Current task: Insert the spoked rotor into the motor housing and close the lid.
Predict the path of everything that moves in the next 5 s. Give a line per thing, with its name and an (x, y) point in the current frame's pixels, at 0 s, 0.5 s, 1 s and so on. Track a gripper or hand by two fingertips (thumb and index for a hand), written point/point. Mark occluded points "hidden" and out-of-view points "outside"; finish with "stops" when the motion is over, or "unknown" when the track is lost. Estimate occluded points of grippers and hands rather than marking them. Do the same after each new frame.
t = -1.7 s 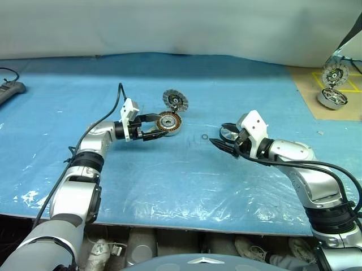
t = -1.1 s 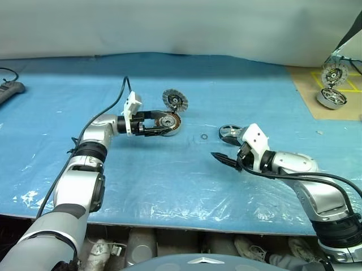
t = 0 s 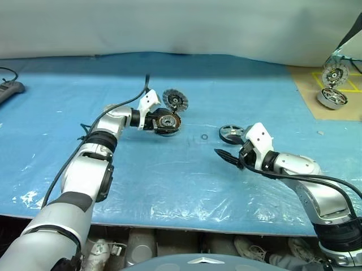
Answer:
motor housing with copper coils: (169, 123) (169, 123) (169, 123) (169, 126) (169, 136) (171, 142) (172, 144) (173, 147) (171, 147) stops
round metal housing lid: (175, 100) (175, 100) (176, 100) (177, 104) (178, 113) (176, 118) (176, 118) (175, 121) (173, 121) stops
left gripper: (172, 112)/(178, 129) (169, 120)/(174, 138) (169, 120)/(172, 140) (170, 124)/(170, 136) (170, 134)/(168, 145) (172, 139)/(174, 152) (173, 139)/(178, 155) (172, 139)/(174, 158) (166, 139)/(169, 156) (158, 133)/(167, 152) (157, 133)/(165, 152)
right gripper: (227, 136)/(214, 149) (230, 140)/(215, 152) (231, 141)/(216, 153) (231, 141)/(216, 153) (231, 142)/(216, 153) (227, 142)/(213, 154) (226, 142)/(212, 154) (223, 139)/(209, 152) (215, 133)/(203, 146) (209, 131)/(197, 143) (207, 130)/(194, 141)

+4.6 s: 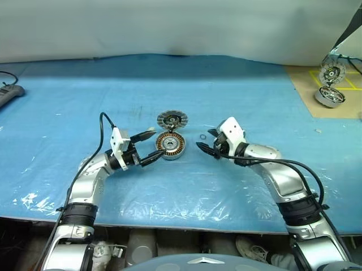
small dark ring washer: (203, 137) (203, 137) (200, 135) hidden hidden (189, 123) (189, 123) (189, 123) (190, 124) (191, 128) (189, 134)
left gripper: (156, 132)/(166, 151) (157, 133)/(165, 152) (154, 134)/(163, 152) (155, 133)/(164, 152) (156, 131)/(164, 150) (157, 129)/(165, 148) (152, 124)/(162, 140) (150, 124)/(158, 141) (151, 126)/(159, 144) (153, 129)/(161, 147) (154, 132)/(162, 150)
right gripper: (208, 130)/(196, 143) (206, 130)/(194, 140) (206, 130)/(192, 140) (205, 128)/(192, 137) (204, 125)/(191, 135) (204, 123)/(191, 133) (199, 119)/(187, 129) (191, 120)/(183, 127) (191, 123)/(185, 128) (192, 126)/(189, 129) (192, 132)/(189, 135)
human hand on the left: outside (284, 101)/(279, 102) (204, 138)/(196, 134) outside outside outside outside outside outside outside outside

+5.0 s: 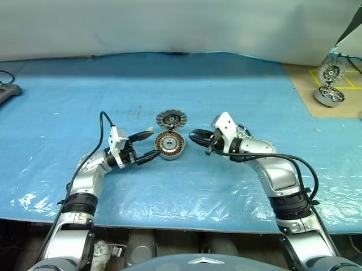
small dark ring washer: (189, 134) (170, 141) stops
left gripper: (154, 132)/(162, 150) (154, 130)/(163, 147) (154, 131)/(164, 148) (154, 130)/(163, 147) (154, 135)/(163, 152) (154, 135)/(163, 152) (155, 135)/(163, 154) (156, 137)/(164, 155) (156, 137)/(165, 155) (156, 134)/(164, 152) (159, 137)/(167, 156)
right gripper: (192, 132)/(189, 135) (171, 137)/(169, 141) (170, 139)/(168, 143) (169, 139)/(167, 143) (169, 138)/(166, 146) (170, 131)/(166, 139) (168, 138)/(166, 141) (169, 139)/(167, 142) (167, 139)/(166, 142) (182, 138)/(180, 141) (209, 142)/(208, 144)

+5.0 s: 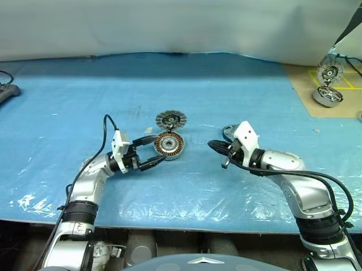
round metal housing lid: (172, 120) (172, 120) (175, 121) (178, 123) (180, 124) (180, 124) (180, 124) (181, 125) (181, 126) (182, 125) (176, 122)
spoked rotor: (238, 134) (238, 134) (237, 134) (237, 133) (238, 133) (235, 133) (234, 133) (233, 134) (232, 135) (208, 146) (189, 150)
left gripper: (159, 137)/(167, 156) (162, 143)/(170, 164) (160, 141)/(169, 160) (158, 138)/(166, 156) (156, 136)/(165, 154) (154, 135)/(163, 152) (154, 135)/(164, 152) (154, 136)/(164, 153) (154, 136)/(164, 154) (154, 135)/(163, 152) (162, 144)/(170, 165)
right gripper: (209, 142)/(208, 144) (248, 116)/(239, 124) (247, 122)/(240, 132) (241, 125)/(236, 136) (238, 126)/(235, 138) (235, 126)/(231, 137) (235, 125)/(231, 137) (236, 125)/(232, 139) (235, 128)/(230, 138) (211, 140)/(207, 150) (193, 144)/(189, 153)

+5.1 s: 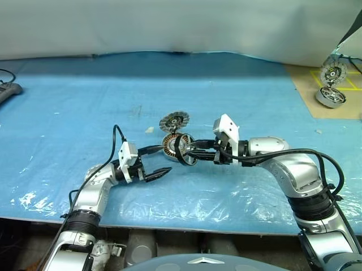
spoked rotor: (186, 150) (185, 140) (179, 139) (180, 139) (179, 142) (177, 141) (176, 141) (176, 141) (176, 141) (176, 142) (175, 144)
left gripper: (164, 147)/(172, 168) (160, 144)/(169, 162) (161, 142)/(170, 160) (161, 142)/(170, 160) (162, 143)/(170, 161) (162, 143)/(170, 161) (162, 142)/(170, 160) (161, 141)/(169, 159) (159, 141)/(168, 158) (160, 140)/(168, 158) (157, 135)/(166, 152)
right gripper: (189, 144)/(186, 154) (188, 136)/(185, 144) (180, 135)/(178, 142) (183, 133)/(180, 142) (181, 135)/(178, 145) (179, 130)/(174, 144) (178, 123)/(170, 142) (178, 128)/(170, 145) (179, 132)/(171, 146) (180, 136)/(176, 144) (179, 139)/(178, 142)

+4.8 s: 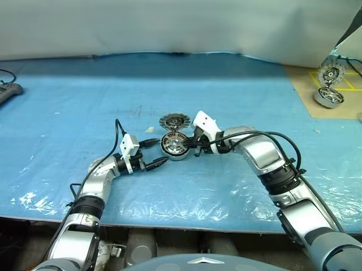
round metal housing lid: (175, 121) (175, 121) (175, 121) (174, 122) (173, 121) (175, 120) (179, 120) (181, 123) (183, 138) (182, 142) (179, 142)
left gripper: (160, 140)/(169, 158) (153, 128)/(162, 143) (153, 129)/(162, 144) (152, 130)/(161, 145) (149, 128)/(159, 141) (146, 105)/(152, 111) (154, 96)/(156, 98) (182, 105)/(184, 108) (191, 136)/(192, 138) (182, 146)/(184, 148) (165, 139)/(165, 142)
right gripper: (183, 140)/(182, 143) (173, 137)/(171, 139) (170, 141)/(168, 143) (167, 145)/(165, 147) (168, 143)/(167, 145) (184, 140)/(183, 143) (198, 142)/(197, 144) (202, 144)/(201, 146) (210, 144)/(209, 146) (209, 149)/(208, 152) (201, 137)/(197, 144)

